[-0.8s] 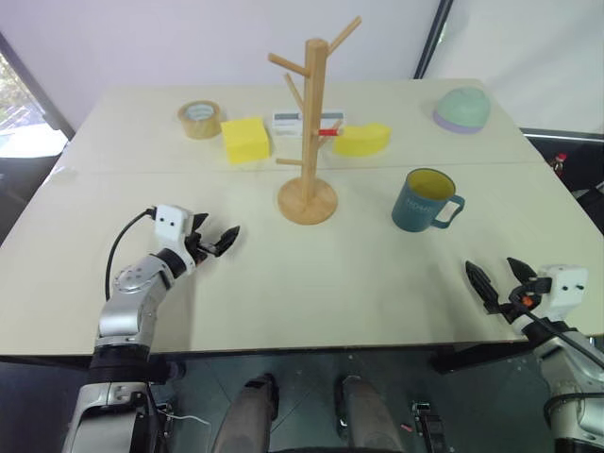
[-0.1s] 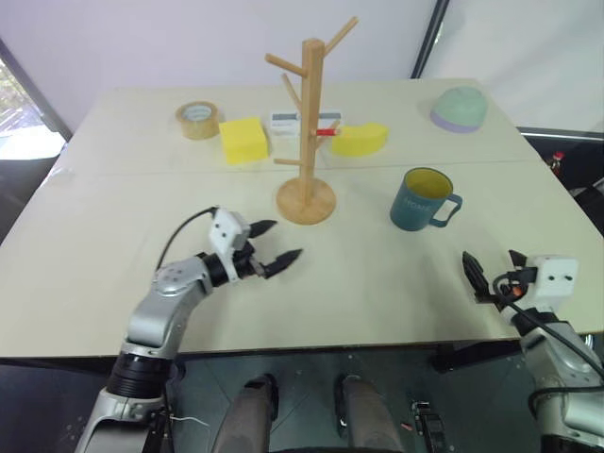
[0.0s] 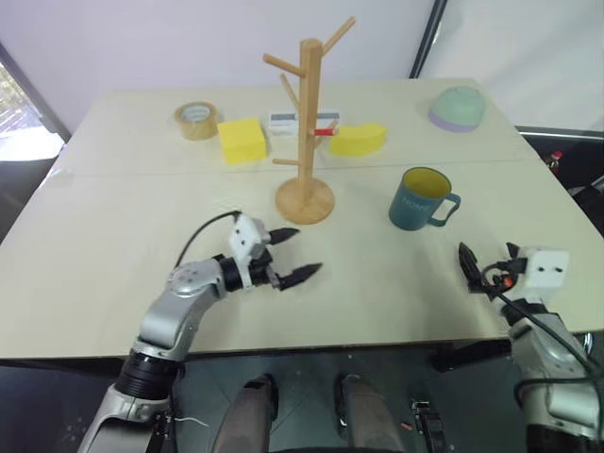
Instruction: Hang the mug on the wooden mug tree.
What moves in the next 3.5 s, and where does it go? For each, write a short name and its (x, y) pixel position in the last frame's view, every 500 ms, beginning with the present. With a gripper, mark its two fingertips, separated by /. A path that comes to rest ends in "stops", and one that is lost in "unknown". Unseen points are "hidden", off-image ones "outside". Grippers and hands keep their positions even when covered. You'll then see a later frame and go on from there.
teal mug with yellow interior: (424, 199) (424, 199) (419, 195) (418, 195) (382, 183) (334, 163) (322, 163) (312, 165)
left gripper: (300, 230)/(323, 264) (321, 233)/(342, 272) (329, 234)/(349, 277) (326, 232)/(346, 276) (287, 207)/(310, 244) (254, 178)/(280, 210) (256, 180)/(282, 212) (254, 172)/(281, 205)
right gripper: (461, 243)/(507, 243) (437, 219)/(479, 222) (432, 207)/(467, 209) (436, 202)/(455, 200) (406, 169)/(412, 165) (359, 135)/(362, 130) (341, 136)/(344, 131) (330, 138)/(334, 133)

